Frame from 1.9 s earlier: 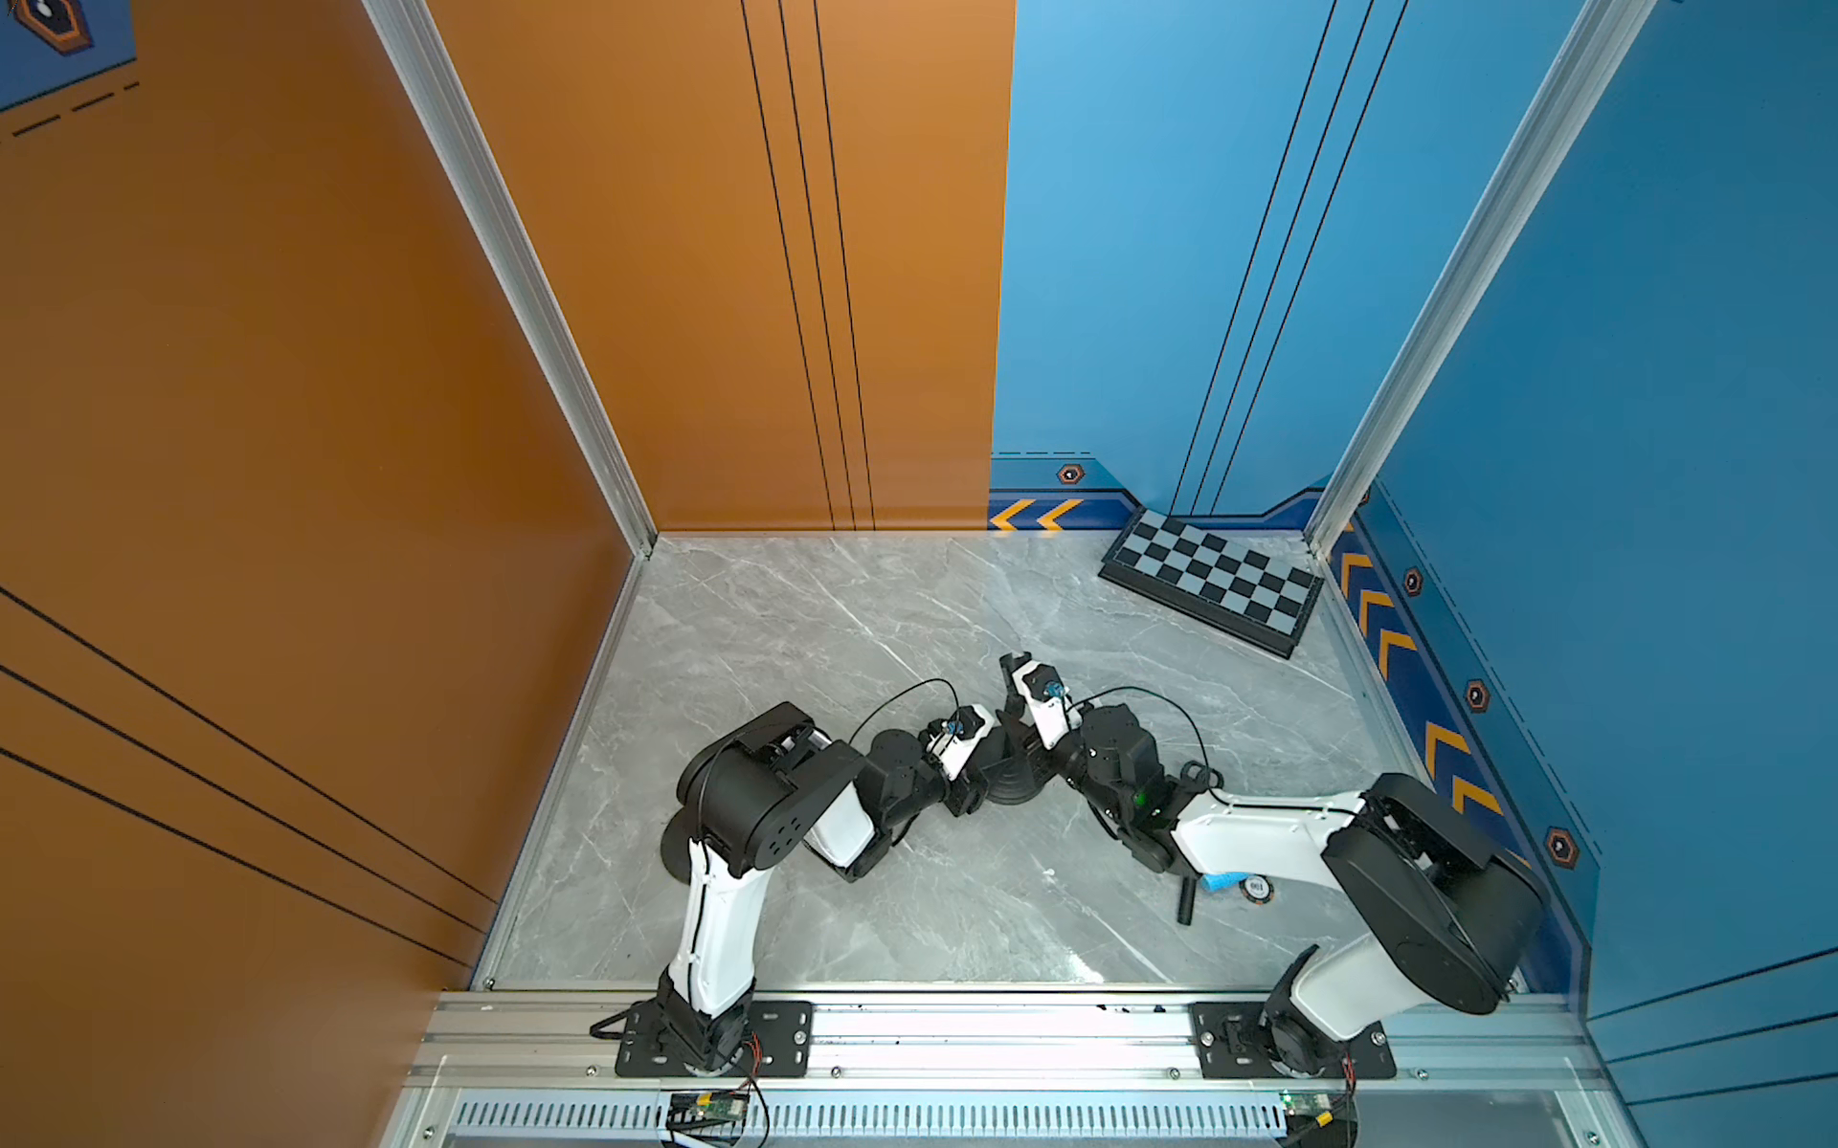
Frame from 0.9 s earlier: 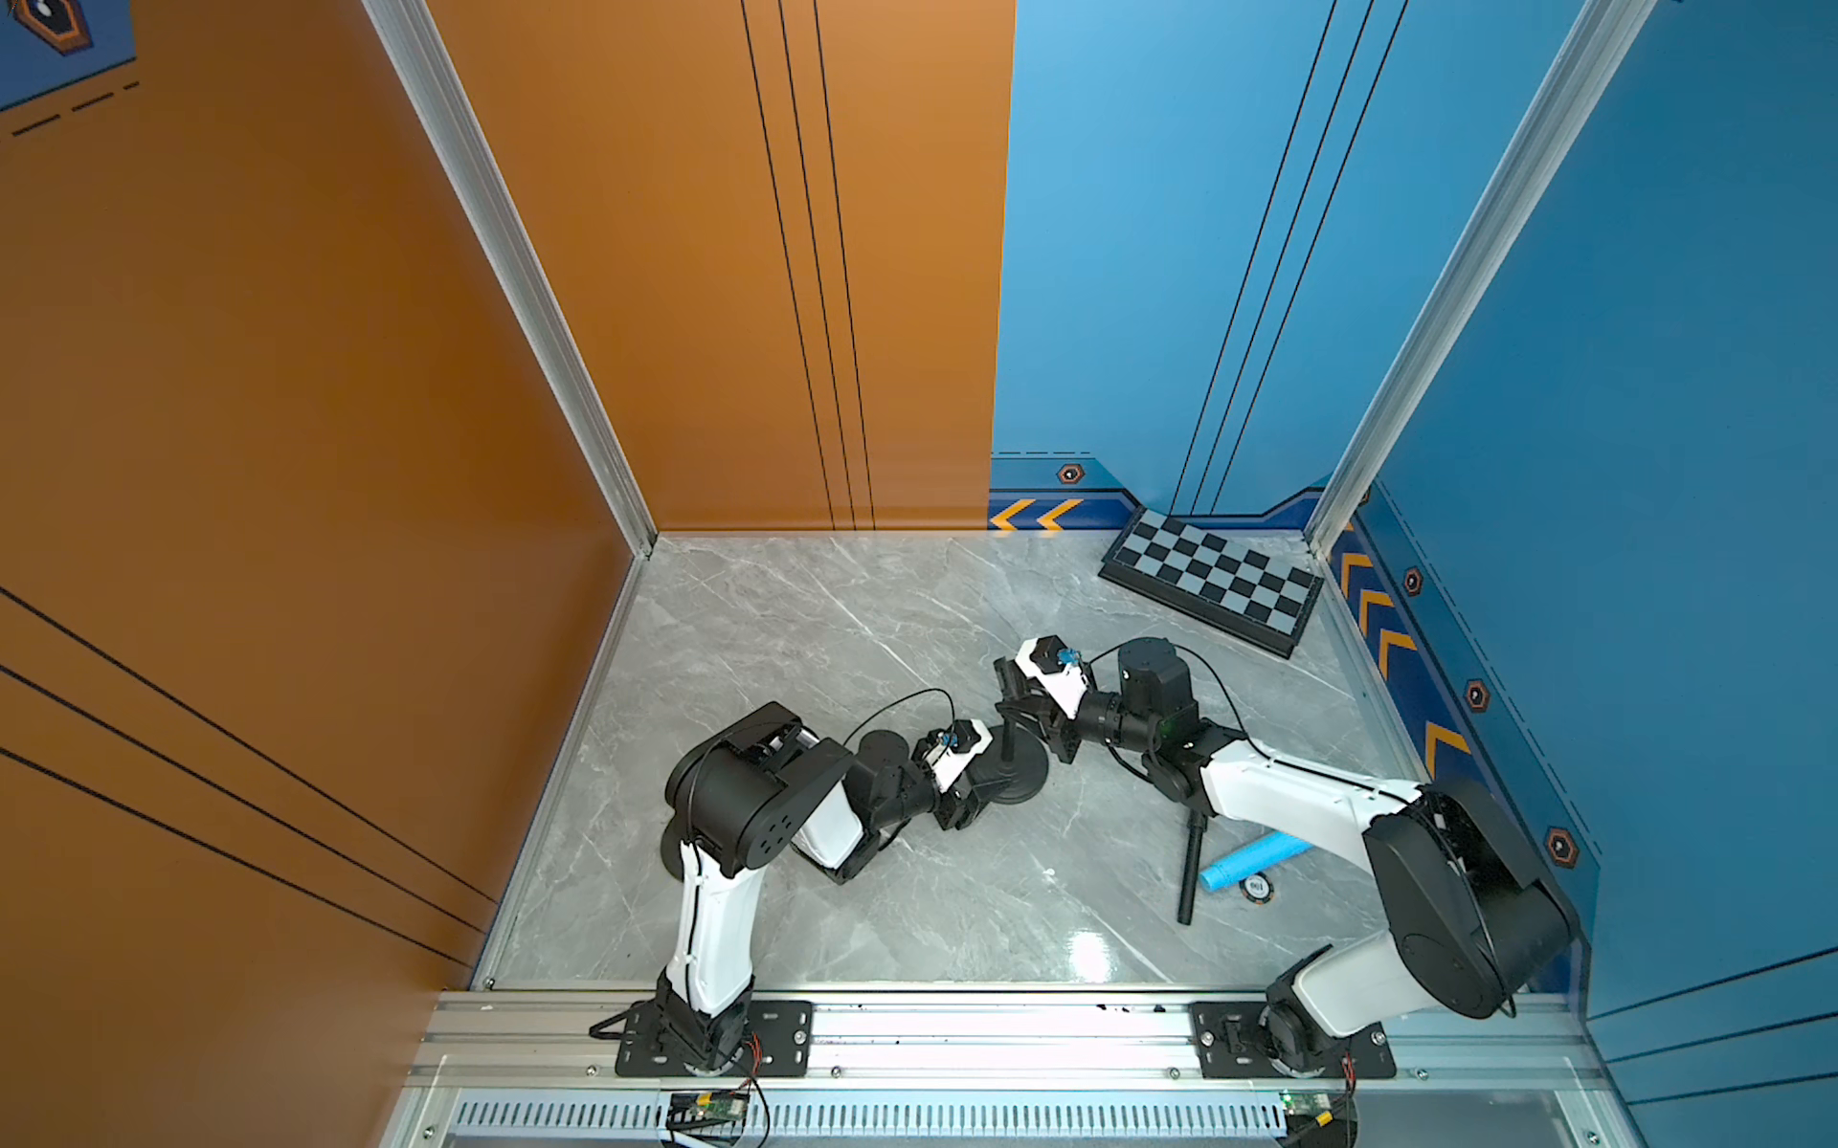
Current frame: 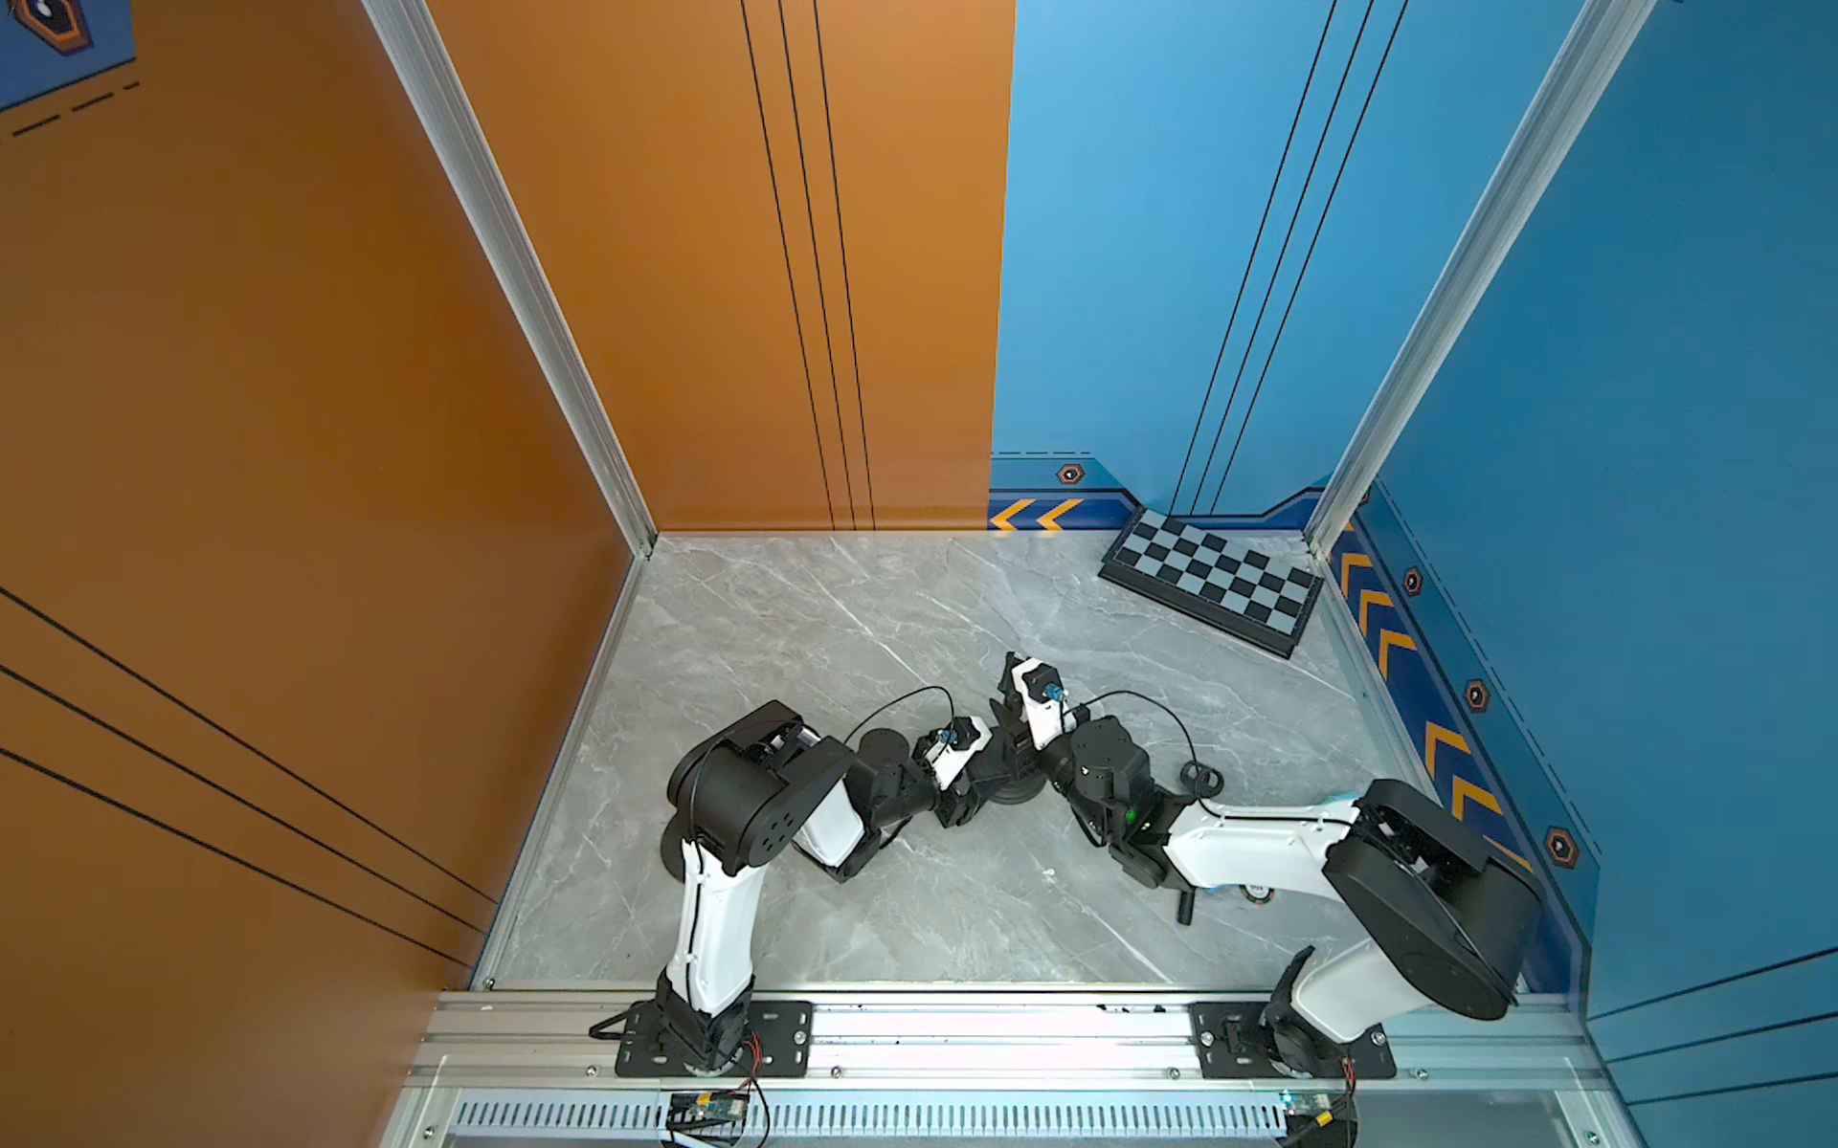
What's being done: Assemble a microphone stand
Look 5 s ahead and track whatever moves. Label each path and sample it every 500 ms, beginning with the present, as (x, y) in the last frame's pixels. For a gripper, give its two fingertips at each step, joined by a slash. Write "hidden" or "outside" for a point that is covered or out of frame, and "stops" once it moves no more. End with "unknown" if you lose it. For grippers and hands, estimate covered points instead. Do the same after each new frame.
black round stand base: (1008, 769) (1011, 766) (1008, 766) (1047, 717) (1086, 667) (1108, 634) stops
black pole with microphone clip: (1011, 700) (1014, 700) (1002, 700) (1052, 649) (1102, 599) (1118, 572) stops
robot's left gripper: (983, 743)/(1007, 780) (983, 743)/(1007, 780) (983, 742)/(1006, 779) (981, 740)/(1005, 776) (965, 730)/(1000, 780) (954, 738)/(989, 787) (942, 736)/(982, 782) (925, 723)/(972, 766) (866, 668)/(935, 689) (733, 730)/(807, 704) (698, 859)/(763, 805)
robot's right gripper: (993, 702)/(1015, 689) (996, 713)/(1009, 691) (985, 707)/(997, 694) (988, 696)/(1005, 689) (1083, 611)/(1100, 608) (1121, 558)/(1137, 558) (1094, 563)/(1160, 557) (1099, 649)/(1174, 635) (1167, 749)/(1238, 784) (1184, 798)/(1254, 837) (1177, 794)/(1247, 833)

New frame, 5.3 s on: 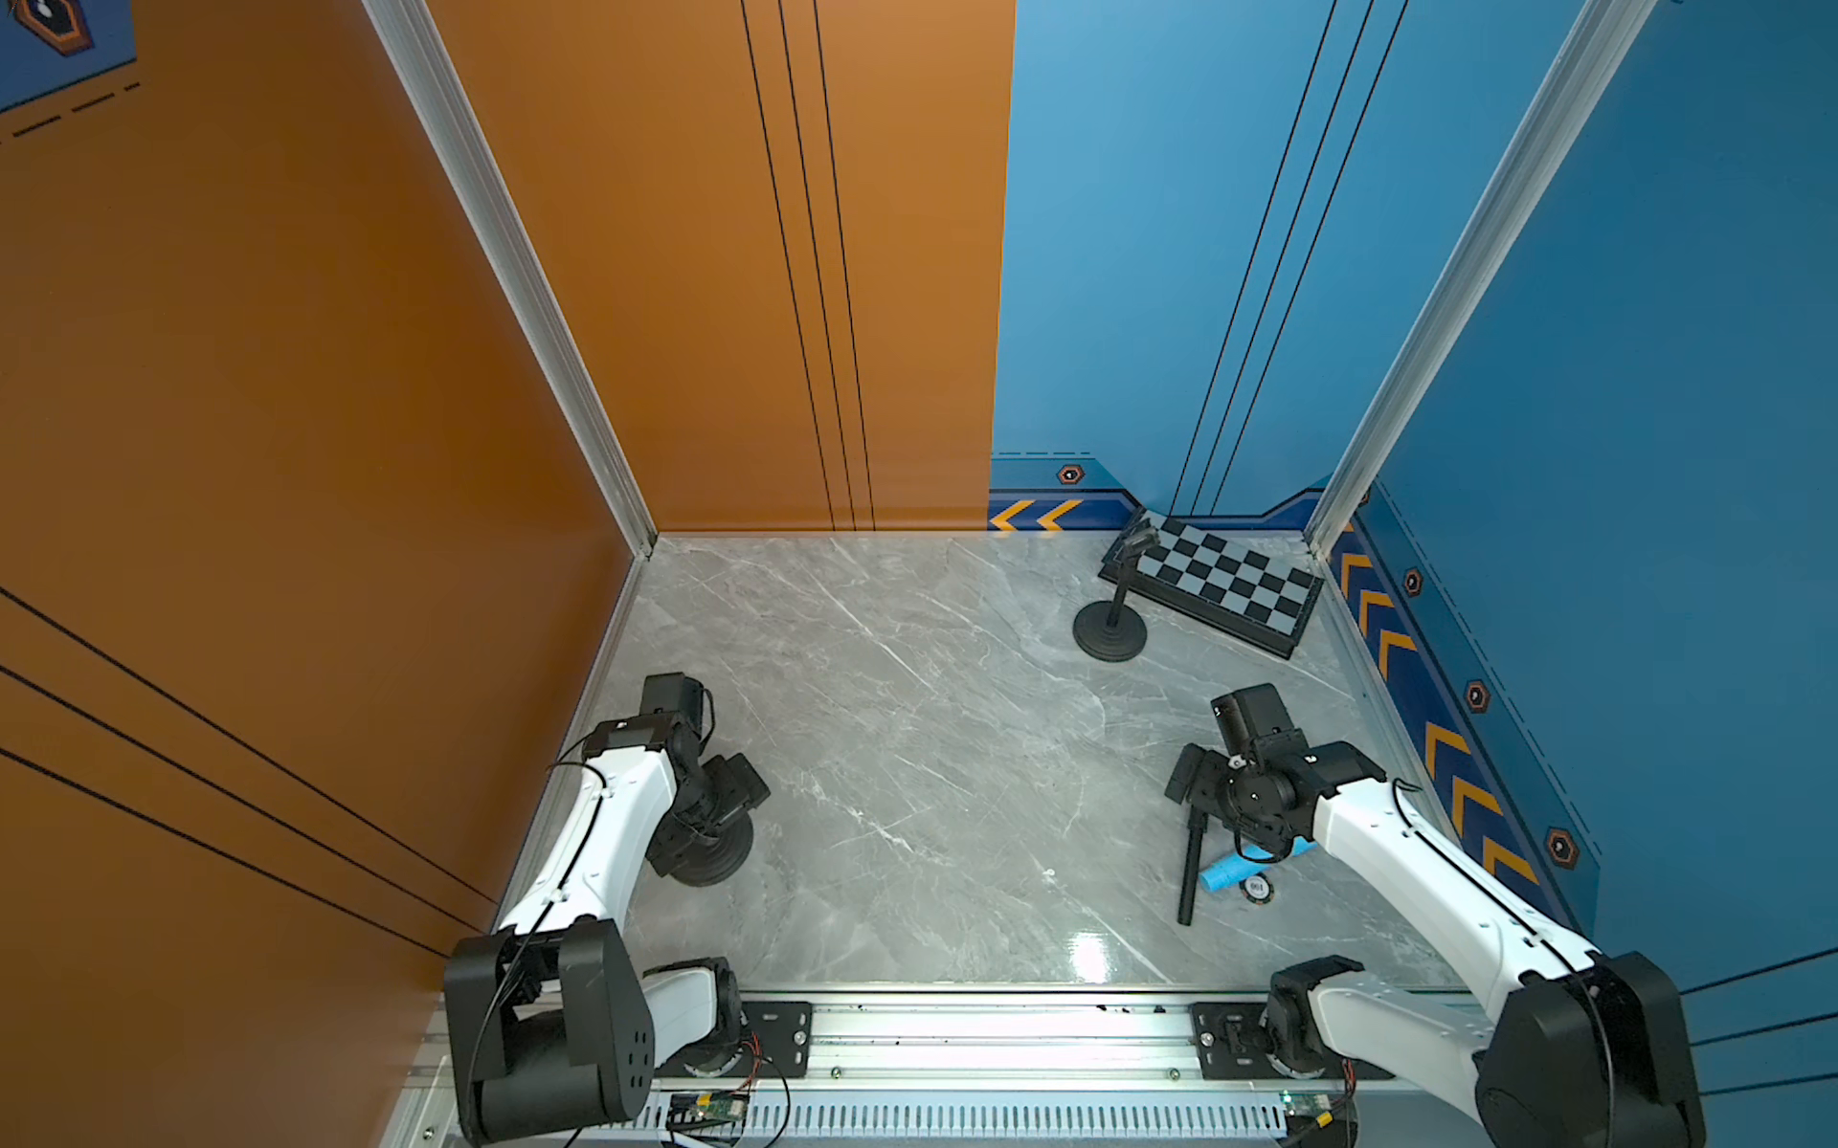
black round stand base: (704, 841) (704, 841) (704, 841) (704, 841) (704, 841) (728, 840) (854, 835) (960, 832) (979, 830) stops
black pole with microphone clip: (1195, 835) (1195, 835) (1195, 835) (1195, 835) (1195, 835) (1195, 835) (1195, 835) (1195, 835) (1181, 824) (1166, 731) (1101, 704)
robot's left gripper: (686, 856)/(753, 804) (701, 837)/(769, 795) (708, 823)/(777, 786) (703, 824)/(772, 786) (705, 833)/(770, 791) (713, 835)/(780, 796) (857, 828)/(928, 810) (986, 819)/(1059, 810) (947, 757)/(1017, 738) (958, 746)/(1006, 740) (1062, 751)/(1090, 800)
robot's right gripper: (1175, 785)/(1245, 822) (1179, 777)/(1249, 814) (1189, 768)/(1259, 806) (1195, 769)/(1264, 809) (1199, 767)/(1268, 808) (1200, 767)/(1269, 809) (1204, 773)/(1266, 816) (1183, 802)/(1224, 825) (1180, 801)/(1193, 808) (1164, 705)/(1176, 710) (1093, 670)/(1101, 668)

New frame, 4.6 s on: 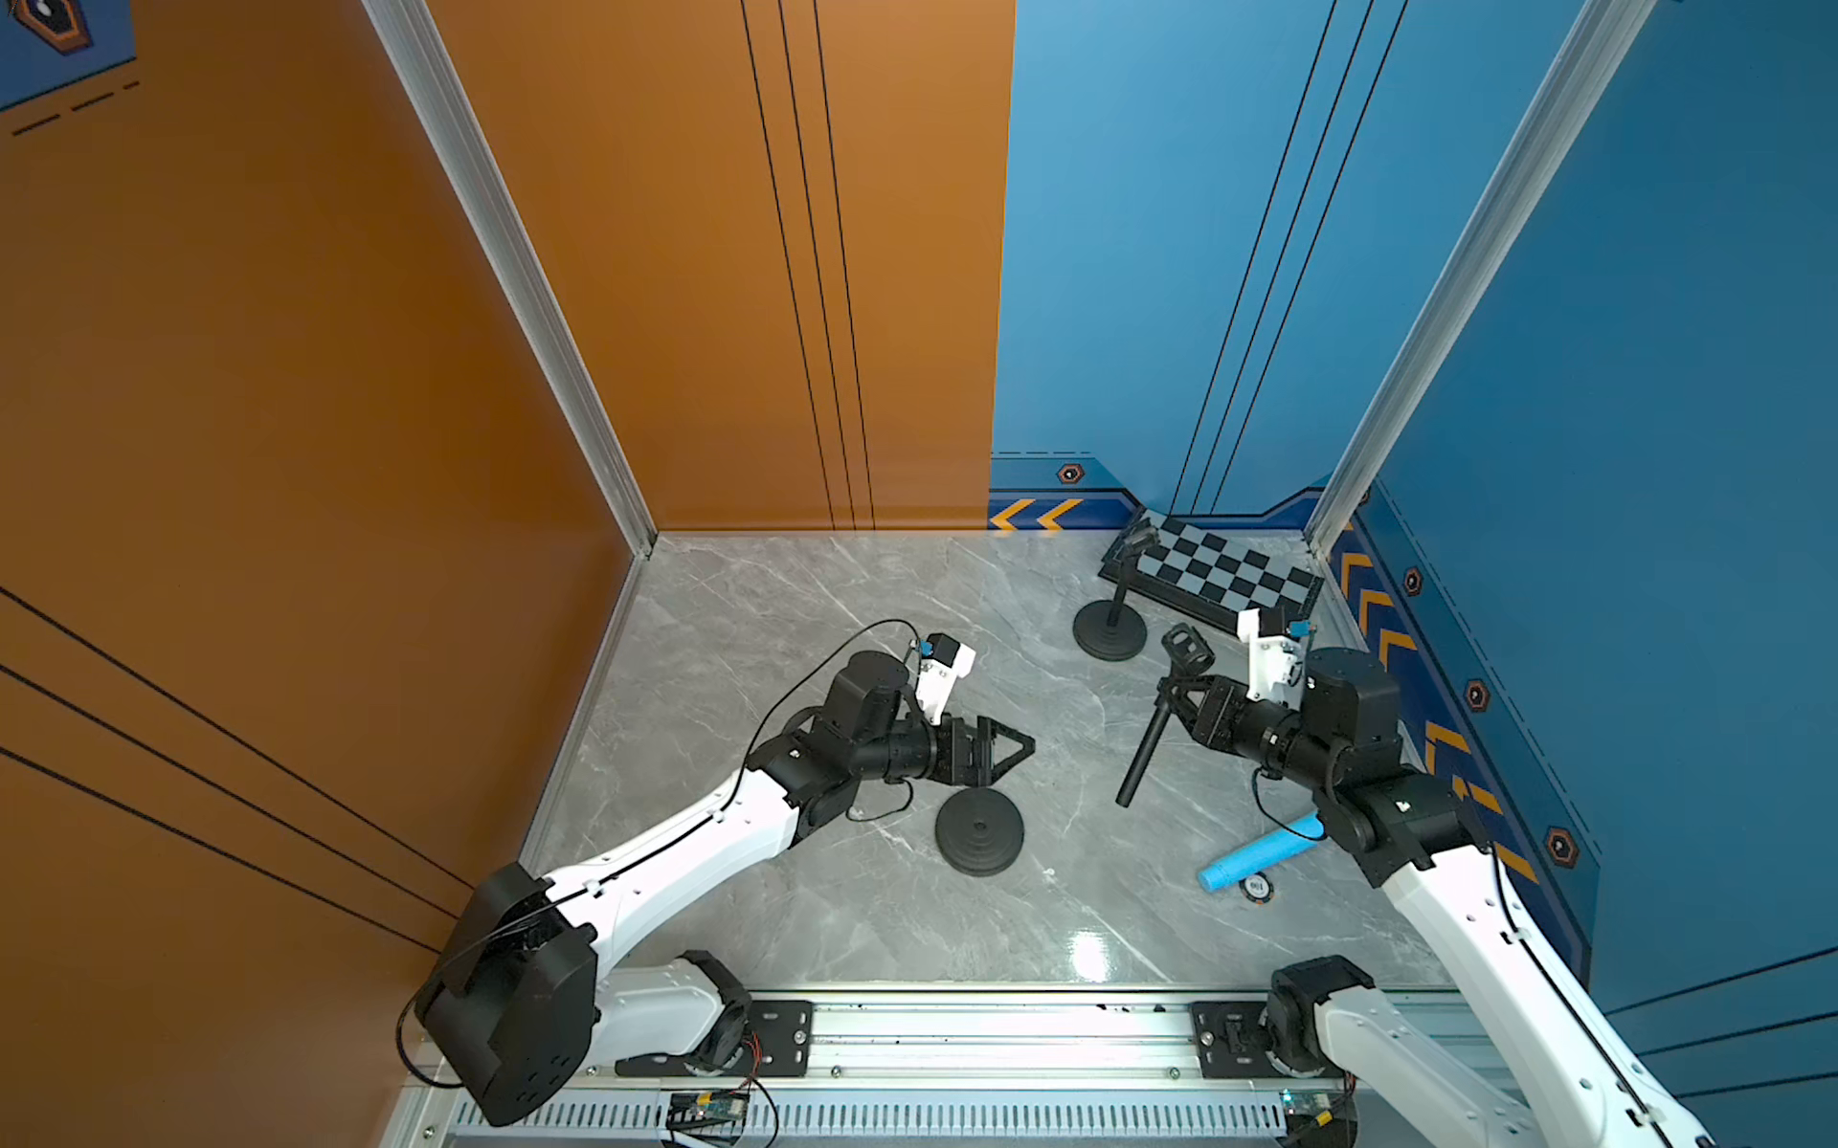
black pole with microphone clip: (1163, 709) (1086, 703) (1082, 692) (1080, 683) (1080, 685) (1071, 682) (1024, 701) (995, 732) (983, 755) (979, 766) (982, 771)
robot's left gripper: (987, 739)/(1034, 749) (1066, 752)/(1088, 793) (1079, 761)/(1083, 771) (1085, 744)/(1089, 755) (1083, 747)/(1087, 759) (1066, 730)/(1077, 759) (991, 727)/(1028, 788) (968, 718)/(1013, 767) (951, 741)/(998, 792) stops
robot's right gripper: (1162, 685)/(1172, 688) (1082, 676)/(1090, 673) (1059, 684)/(1072, 673) (1060, 680)/(1084, 656) (1062, 660)/(1077, 646) (1065, 649)/(1077, 638) (995, 689)/(1007, 679) (975, 719)/(988, 708) (954, 758)/(966, 743) (954, 765)/(966, 750) (961, 771)/(971, 755)

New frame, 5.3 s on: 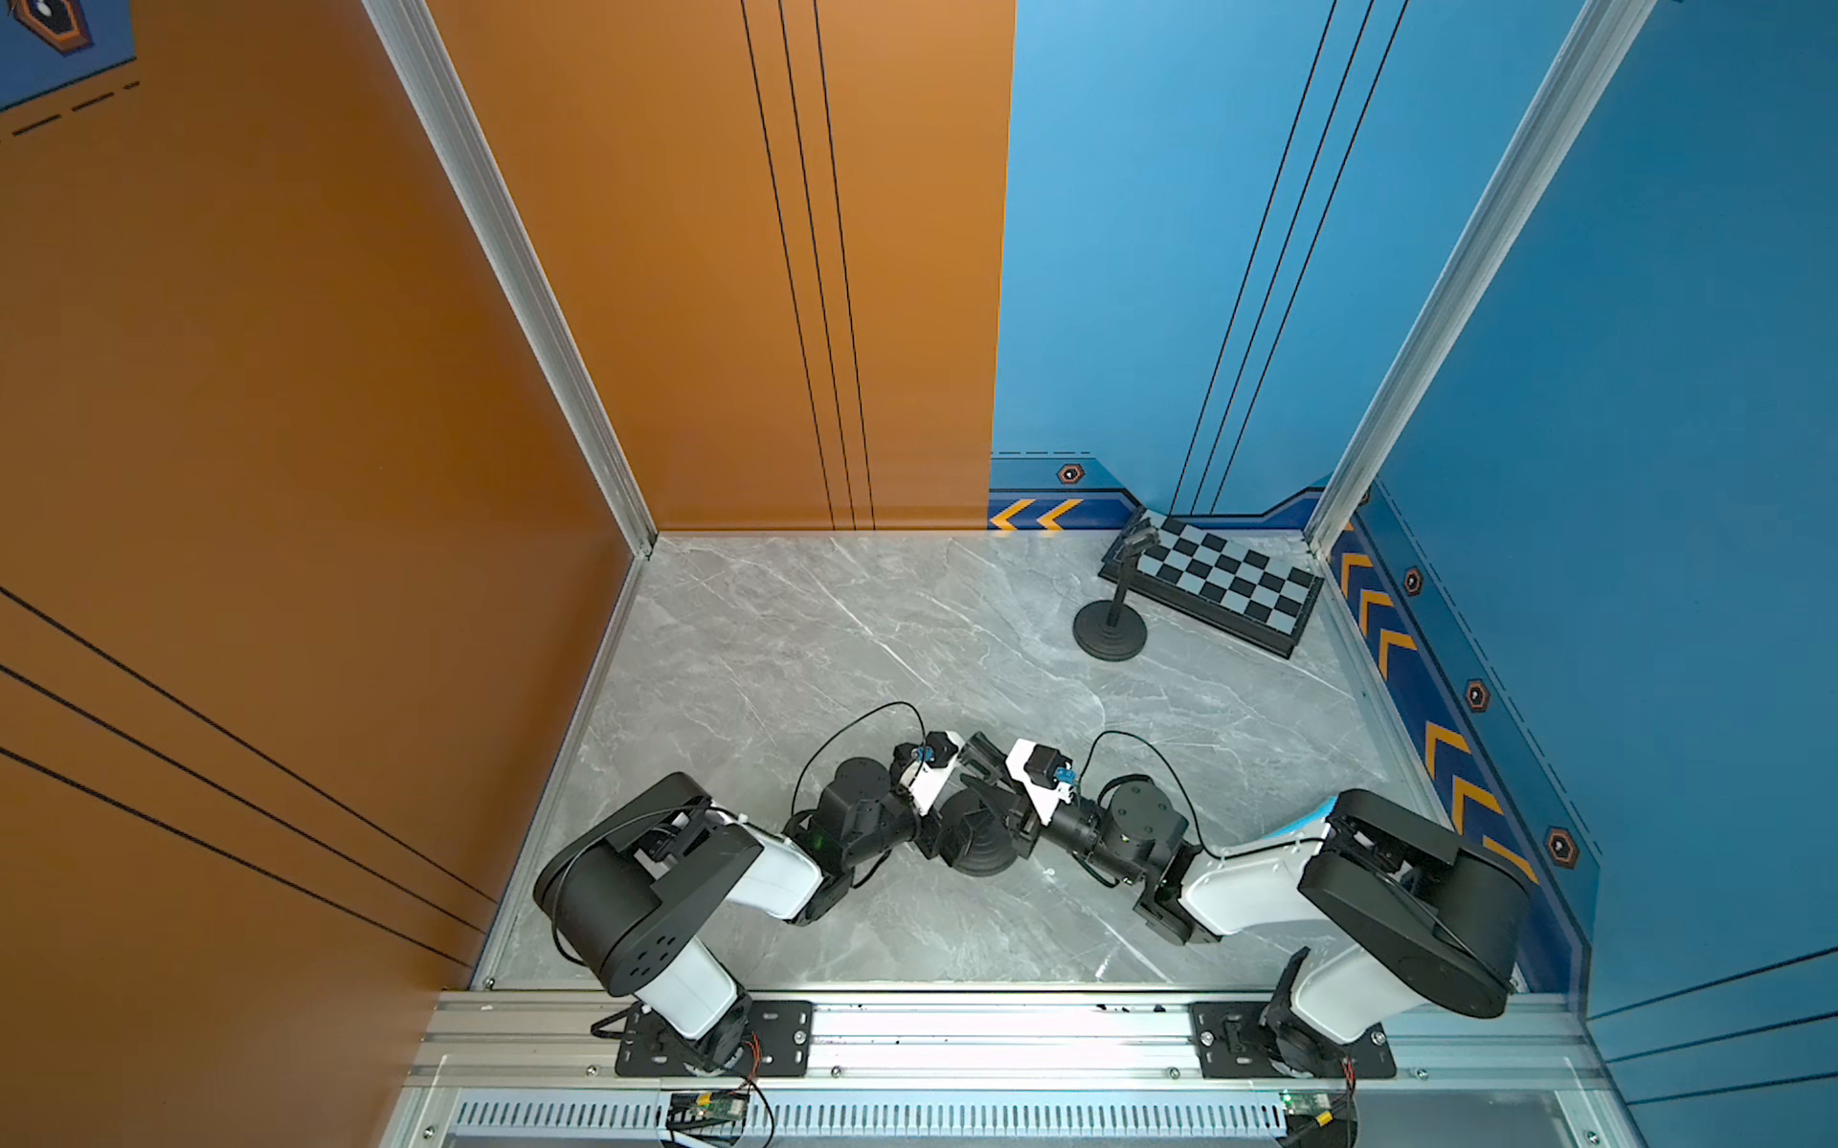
black round stand base: (979, 829) (979, 829) (979, 829) (991, 822) (1011, 811) (1020, 803) (1014, 801) (1008, 801) (1010, 795) stops
black pole with microphone clip: (982, 775) (979, 775) (980, 780) (996, 773) (1020, 754) (1031, 744) (1025, 746) (1017, 746) (1020, 739) (1024, 731) (1028, 723)
robot's left gripper: (952, 755)/(997, 808) (928, 763)/(977, 816) (928, 760)/(976, 815) (953, 763)/(993, 826) (996, 751)/(1029, 817) (1034, 750)/(1050, 781) (1031, 767)/(1037, 779) (1020, 765)/(1026, 777) stops
robot's right gripper: (964, 777)/(974, 760) (956, 780)/(965, 763) (961, 784)/(970, 767) (977, 773)/(986, 757) (1011, 747)/(1021, 732) (1016, 745)/(1026, 731) (1012, 775)/(1025, 753) (1015, 774)/(1032, 747) (1001, 751)/(1011, 734) (1006, 747)/(1018, 737) (1015, 743)/(1032, 723)

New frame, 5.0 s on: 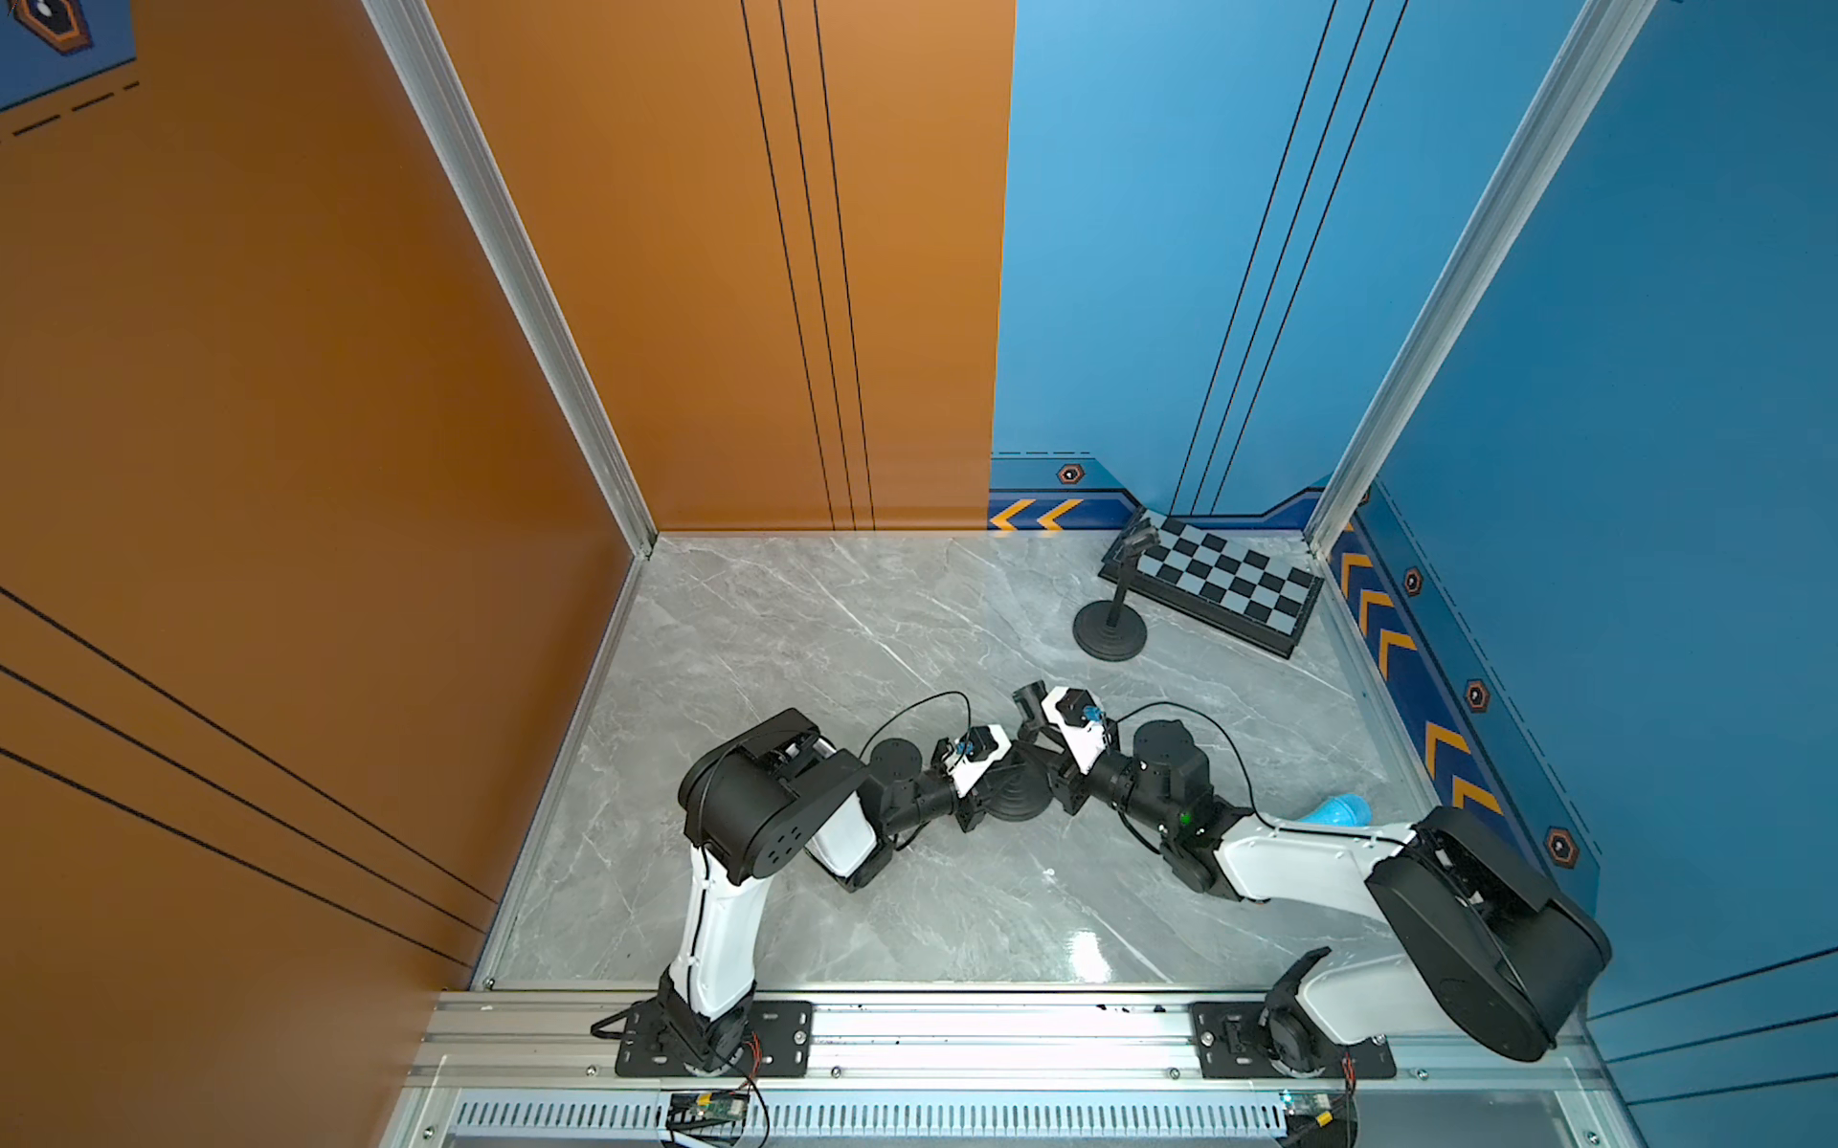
black pole with microphone clip: (1028, 723) (1022, 726) (1015, 725) (1009, 724) (1018, 726) (1018, 725) (1008, 722) (1015, 711) (1014, 700) (947, 707) (945, 689)
robot's left gripper: (1018, 757)/(1024, 767) (1013, 757)/(1018, 768) (1010, 754)/(1019, 771) (1009, 749)/(1024, 775) (1013, 754)/(1020, 766) (1010, 756)/(1016, 768) (1005, 753)/(1016, 773) (1001, 757)/(1008, 767) (1002, 761)/(1009, 772) (985, 712)/(1020, 757) (841, 654)/(897, 654)
robot's right gripper: (1015, 743)/(1032, 723) (1012, 749)/(1019, 723) (1010, 728)/(1014, 716) (1001, 729)/(1012, 719) (1006, 740)/(1020, 720) (1009, 742)/(1019, 718) (1001, 726)/(1007, 712) (1001, 718)/(1013, 707) (1019, 717)/(1027, 707) (1019, 731)/(1024, 723) (979, 672)/(998, 653)

